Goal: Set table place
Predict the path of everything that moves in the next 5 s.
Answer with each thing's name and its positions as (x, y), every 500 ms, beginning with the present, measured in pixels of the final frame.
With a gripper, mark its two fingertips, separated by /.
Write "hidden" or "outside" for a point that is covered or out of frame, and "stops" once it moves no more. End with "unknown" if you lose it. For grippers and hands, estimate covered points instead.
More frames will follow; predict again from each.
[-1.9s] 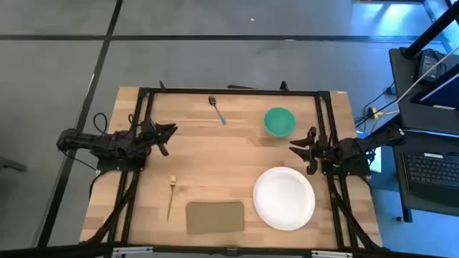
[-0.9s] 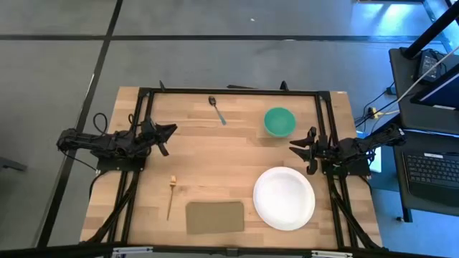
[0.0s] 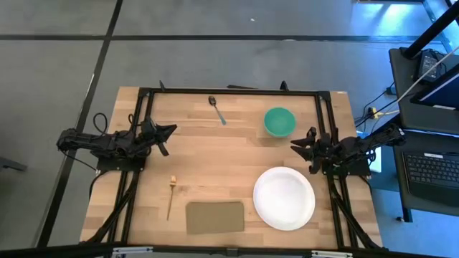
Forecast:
white plate: (284, 199) (284, 199) (284, 199) (284, 199) (281, 198) (277, 198) (272, 197) (260, 189) (242, 175) (228, 164) (227, 166)
robot's left gripper: (177, 126)/(177, 126) (177, 125)/(178, 127) (176, 125)/(178, 127) (178, 135)/(177, 136) (177, 134)/(177, 135) (177, 135)/(177, 135) (177, 133)/(177, 133) (169, 125)/(169, 125) stops
robot's right gripper: (291, 147)/(291, 142) (314, 136)/(311, 133) (304, 170)/(306, 167) (301, 175)/(303, 172) (300, 177)/(303, 175) (300, 176)/(302, 173) (298, 176)/(299, 175) (267, 154)/(267, 154) (248, 146)/(248, 146) stops

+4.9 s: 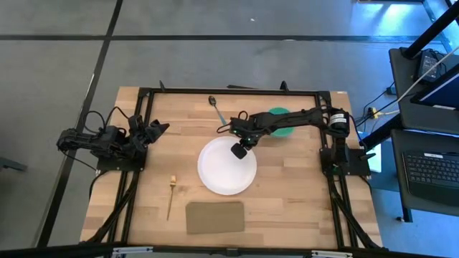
robot's right gripper: (245, 146)/(245, 146) (246, 149)/(246, 148) (247, 154)/(249, 151) (247, 147)/(250, 143) (262, 136)/(265, 131) (270, 131)/(273, 127) (272, 133)/(275, 129) (270, 134)/(273, 130) (268, 131)/(272, 127) (267, 133)/(270, 129) (272, 140)/(274, 137)

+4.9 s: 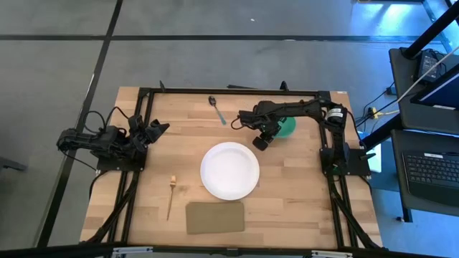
green bowl: (280, 123) (266, 129) (253, 136) (241, 151) (233, 168) (230, 167) (228, 168) stops
robot's left gripper: (169, 125)/(169, 125) (169, 125)/(169, 125) (170, 124)/(170, 124) (170, 124)/(170, 124) (170, 124)/(170, 124) (170, 125)/(170, 125) (172, 126)/(171, 126) (172, 126)/(172, 126) (172, 126)/(172, 126) (171, 128)/(170, 129) (154, 122)/(152, 123)
robot's right gripper: (272, 140)/(275, 136) (269, 136)/(269, 136) (251, 143)/(252, 142) (239, 175)/(239, 174) (241, 187)/(241, 186) (236, 182)/(236, 182) (235, 187)/(234, 184) (235, 188)/(235, 183) (235, 190)/(234, 184) (236, 186)/(235, 179) (239, 183)/(239, 176)

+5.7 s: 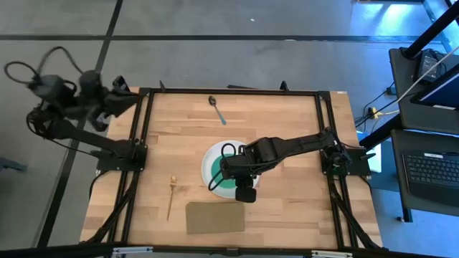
robot's left gripper: (144, 97)/(143, 98) (173, 142)/(174, 143) (169, 177)/(170, 178) (171, 191)/(173, 194) (163, 196)/(169, 198) (161, 205)/(167, 207) (167, 199)/(173, 200) (170, 192)/(176, 194) (170, 194)/(176, 195) (176, 194)/(176, 194) (181, 190)/(181, 190)

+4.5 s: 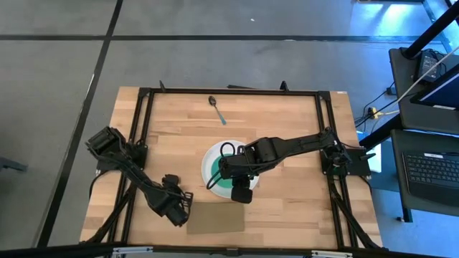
robot's left gripper: (176, 194)/(176, 194) (181, 190)/(181, 190) (184, 178)/(185, 178) (191, 165)/(191, 165) (192, 167)/(193, 167) (195, 166)/(196, 166) (197, 167)/(198, 167) (196, 166)/(199, 166) (201, 162)/(206, 162) (200, 146)/(205, 146) (193, 128)/(197, 130)
robot's right gripper: (235, 184)/(236, 177) (234, 184)/(235, 177) (240, 185)/(240, 178) (248, 189)/(247, 183) (250, 189)/(248, 183) (249, 187)/(247, 180) (248, 186)/(247, 180) (247, 184)/(246, 177) (247, 181)/(245, 174) (243, 144)/(244, 137) (221, 135)/(223, 129)

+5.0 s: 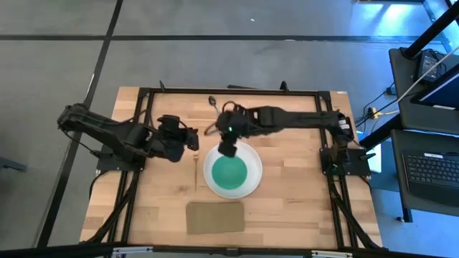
robot's left gripper: (193, 128)/(197, 130) (189, 124)/(194, 125) (189, 121)/(193, 122) (189, 120)/(193, 122) (188, 119)/(193, 121) (189, 119)/(193, 121) (189, 119)/(193, 121) (189, 116)/(193, 117) (188, 115)/(193, 116) (191, 117)/(197, 118) (209, 117)/(214, 117)
robot's right gripper: (221, 135)/(223, 129) (224, 109)/(227, 106) (219, 109)/(223, 106) (215, 108)/(219, 105) (216, 112)/(219, 109) (212, 109)/(214, 108) (220, 108)/(223, 106) (220, 108)/(223, 106) (221, 109)/(224, 106) (226, 110)/(228, 108) (254, 102)/(256, 98)

